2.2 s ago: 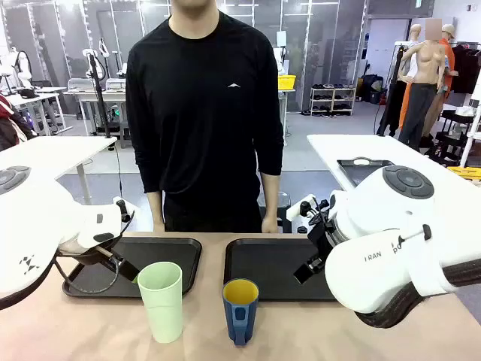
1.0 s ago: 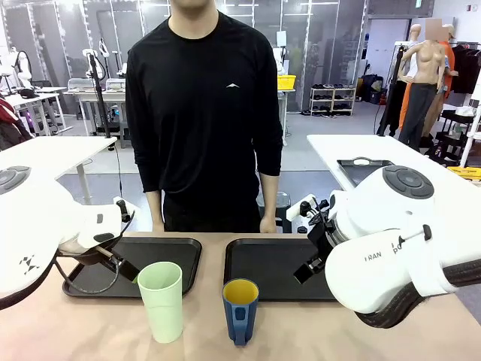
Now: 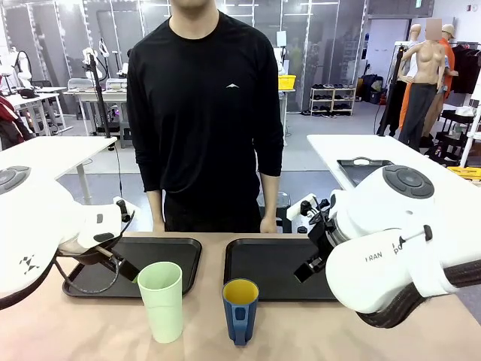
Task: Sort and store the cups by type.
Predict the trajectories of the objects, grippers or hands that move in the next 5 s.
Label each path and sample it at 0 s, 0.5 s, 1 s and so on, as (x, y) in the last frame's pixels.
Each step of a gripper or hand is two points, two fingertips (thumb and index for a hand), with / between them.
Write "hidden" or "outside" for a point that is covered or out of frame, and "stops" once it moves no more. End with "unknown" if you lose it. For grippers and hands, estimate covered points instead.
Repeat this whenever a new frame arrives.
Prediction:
hand on the left: (165, 242)/(161, 252) (165, 242)/(161, 252) (165, 242)/(161, 252) (165, 242)/(161, 252) (165, 242)/(161, 252) (165, 242)/(161, 252) (165, 242)/(161, 252) (165, 242)/(161, 252) (167, 236)/(161, 250) (171, 226)/(162, 248) (174, 216)/(163, 246)
hand on the right: (262, 238)/(267, 249) (261, 238)/(266, 249) (260, 238)/(265, 249) (260, 238)/(265, 249) (259, 238)/(265, 249) (259, 238)/(265, 249) (259, 238)/(265, 249) (259, 238)/(265, 249) (258, 236)/(262, 246) (255, 233)/(259, 241) (253, 230)/(255, 236)
robot's left gripper: (136, 278)/(112, 262) (133, 251)/(107, 235) (130, 228)/(102, 211) (127, 232)/(100, 215) (102, 232)/(74, 219) (82, 251)/(51, 246) (84, 252)/(53, 250) stops
robot's right gripper: (326, 258)/(300, 277) (323, 224)/(293, 243) (316, 204)/(283, 227) (315, 205)/(283, 229) (341, 206)/(308, 226) (365, 240)/(330, 248) (366, 254)/(331, 257) stops

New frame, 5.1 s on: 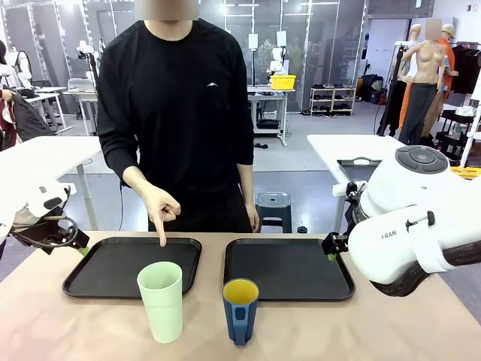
hand on the left: (175, 214)/(163, 245) (176, 215)/(163, 246) (179, 218)/(163, 247) (181, 218)/(164, 247) (183, 217)/(165, 246) (183, 215)/(165, 243) (184, 214)/(166, 242) (185, 214)/(168, 242) stops
hand on the right: (253, 229)/(254, 235) (254, 230)/(256, 238) (260, 234)/(264, 242) (264, 236)/(268, 245) stops
robot's left gripper: (85, 252)/(54, 250) (85, 252)/(54, 250) (85, 252)/(54, 250) (80, 255)/(49, 251) (60, 271)/(35, 256) (46, 285)/(41, 258) (23, 305)/(38, 274) (25, 301)/(41, 270) (42, 304)/(57, 274) (61, 311)/(81, 281) (81, 299)/(98, 271)

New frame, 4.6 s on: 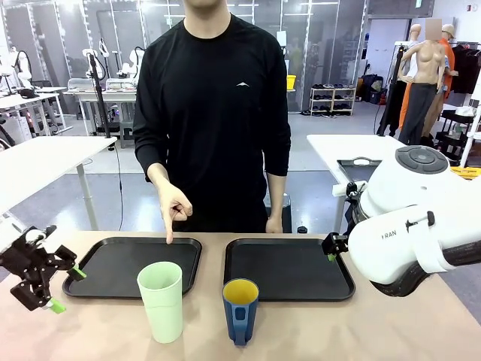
hand on the right: (268, 238)/(272, 247) (266, 237)/(271, 247) (266, 237)/(271, 247) (267, 237)/(271, 247) (267, 237)/(272, 247) (268, 237)/(272, 247) (268, 237)/(273, 247) (263, 235)/(269, 247) (260, 234)/(266, 246) stops
robot's left gripper: (64, 309)/(84, 280) (84, 296)/(101, 269) (85, 294)/(107, 266) (87, 293)/(109, 266) (87, 293)/(109, 266) (94, 307)/(116, 279) (111, 310)/(131, 282) (130, 306)/(148, 278) (138, 307)/(157, 280) (144, 310)/(162, 282) (153, 309)/(171, 282)

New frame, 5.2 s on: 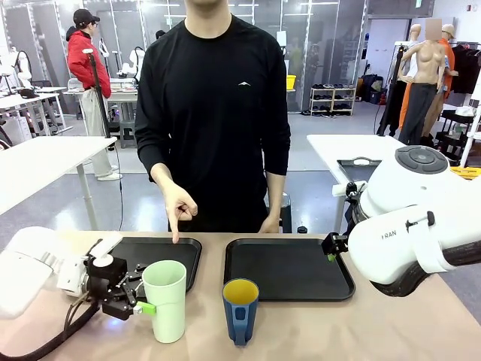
light green cup: (165, 301) (166, 303) (168, 303) (170, 300) (168, 290) (150, 282) stops
hand on the left: (192, 215)/(175, 243) (191, 214)/(174, 242) (189, 215)/(173, 243) (189, 216)/(172, 244) (185, 202)/(180, 214) (169, 227)/(166, 234) (167, 235)/(164, 244) (164, 235)/(161, 245) (160, 236)/(157, 246) (157, 237)/(154, 247) (155, 236)/(151, 246)
hand on the right: (259, 234)/(265, 246) (258, 234)/(264, 246) (258, 234)/(264, 246) (258, 234)/(264, 246) (259, 235)/(265, 247) (259, 236)/(265, 248) (259, 237)/(265, 249) (254, 227)/(264, 243) (250, 216)/(263, 238) (245, 208)/(262, 233) (244, 206)/(260, 231)
robot's left gripper: (156, 311)/(174, 284) (161, 317)/(181, 289) (169, 318)/(188, 292) (178, 310)/(189, 296) (167, 304)/(187, 279) (150, 296)/(170, 270) stops

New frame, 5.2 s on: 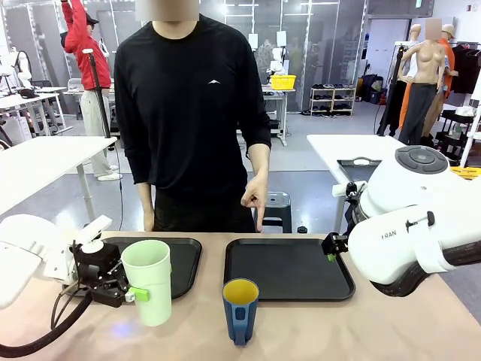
light green cup: (147, 281) (177, 259) (203, 244) (222, 240) (241, 236) (249, 234) (260, 234) (266, 237) (267, 240) stops
hand on the left: (154, 235)/(150, 246) (163, 234)/(160, 244) (169, 233)/(166, 242) stops
hand on the right: (243, 205)/(259, 231) (248, 206)/(262, 232) (250, 206)/(264, 233) (251, 206)/(265, 233) (252, 205)/(265, 233) (252, 205)/(265, 232) (251, 204)/(265, 232) (252, 204)/(265, 232) (252, 205)/(265, 232) (252, 205)/(265, 232) (259, 213)/(269, 234)
robot's left gripper: (150, 296)/(170, 270) (166, 277)/(184, 254) (215, 257)/(229, 236) (246, 253)/(256, 233) (256, 244)/(262, 225) (256, 244)/(262, 225) (267, 243)/(272, 224) (277, 247)/(280, 228) (274, 250)/(277, 232) stops

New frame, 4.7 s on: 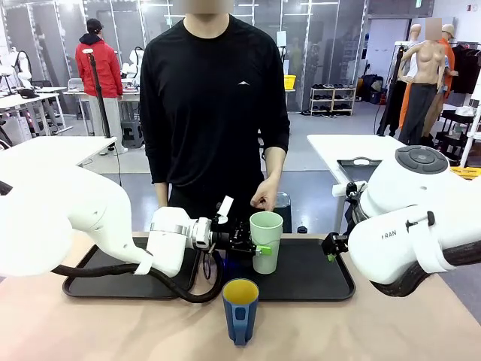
hand on the left: (169, 235)/(166, 244) (170, 235)/(167, 245) (170, 235)/(167, 245) (171, 235)/(167, 245) (171, 235)/(168, 245) (171, 235)/(168, 245) (171, 235)/(168, 245) (170, 235)/(167, 245) (168, 235)/(165, 245) (165, 236)/(162, 246) (159, 237)/(156, 247)
hand on the right: (253, 205)/(265, 232) (263, 217)/(272, 235) (272, 227)/(277, 237) (272, 228)/(277, 238) (272, 229)/(277, 238) (272, 229)/(277, 238) (272, 229)/(277, 238) (270, 229)/(275, 238) (241, 215)/(250, 221) (250, 15)/(254, 0) (214, 184)/(228, 224)
robot's left gripper: (272, 251)/(275, 232) (270, 250)/(273, 231) (262, 250)/(265, 232) (249, 248)/(252, 230) (244, 249)/(247, 230) (244, 250)/(248, 231) (243, 249)/(247, 230) (217, 247)/(222, 227) (171, 251)/(176, 227) (126, 265)/(130, 238) (99, 286)/(99, 258)

